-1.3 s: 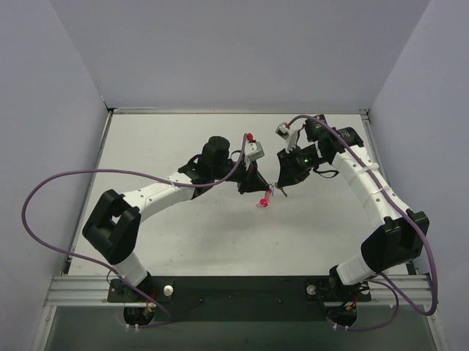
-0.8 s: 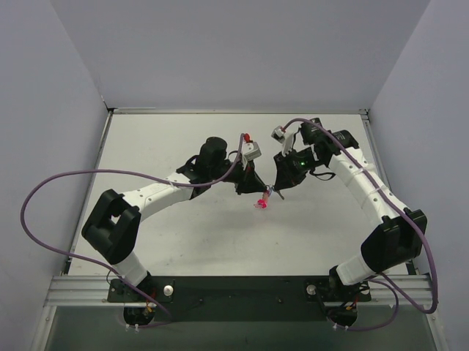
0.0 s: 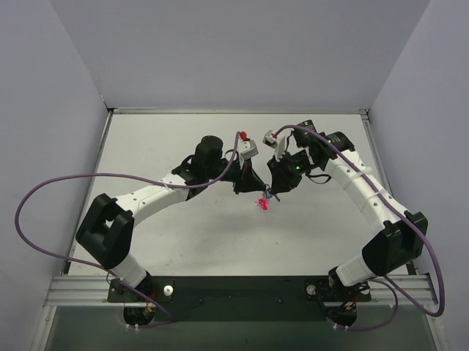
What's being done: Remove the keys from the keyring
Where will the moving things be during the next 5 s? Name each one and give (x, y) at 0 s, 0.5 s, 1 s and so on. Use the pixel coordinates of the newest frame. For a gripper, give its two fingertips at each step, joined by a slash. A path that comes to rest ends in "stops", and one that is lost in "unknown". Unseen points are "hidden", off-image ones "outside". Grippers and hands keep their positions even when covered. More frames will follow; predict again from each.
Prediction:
robot's right gripper: (272, 192)/(274, 190) (273, 191)/(276, 186) (271, 184)/(275, 178) (267, 182)/(270, 178) (266, 185)/(268, 182) (267, 184)/(268, 183) (267, 185)/(268, 183) (268, 187)/(269, 185) (270, 189)/(270, 188) (270, 193)/(270, 191) (270, 194)/(270, 192)

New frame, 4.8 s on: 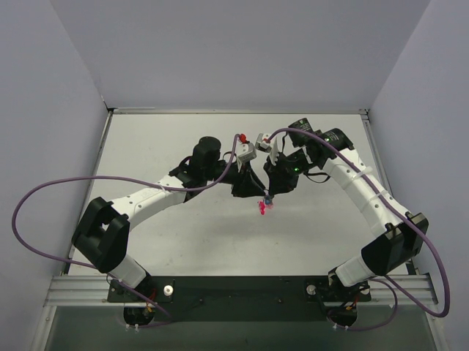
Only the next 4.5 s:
keyring with pink charm: (265, 204) (265, 204) (264, 202) (261, 195) (251, 186) (225, 181) (208, 180) (203, 176) stops
key with blue tag: (268, 199) (269, 199) (270, 198) (273, 192) (279, 184) (295, 174) (297, 164) (293, 153) stops
robot's left gripper: (265, 188)/(266, 193) (266, 192)/(266, 192) (266, 188)/(266, 188) (261, 182)/(261, 182) (253, 174)/(253, 174) (222, 170)/(222, 170) (205, 162)/(205, 162) (192, 152)/(207, 163) (148, 148)/(170, 156) (131, 168)/(153, 174)
robot's right gripper: (269, 194)/(270, 192) (270, 194)/(271, 192) (271, 190)/(271, 188) (276, 186)/(277, 185) (279, 182)/(280, 180) (298, 175)/(299, 174) (297, 154)/(299, 153) (288, 166)/(309, 156) (327, 172)/(356, 165) (367, 187)/(400, 196)

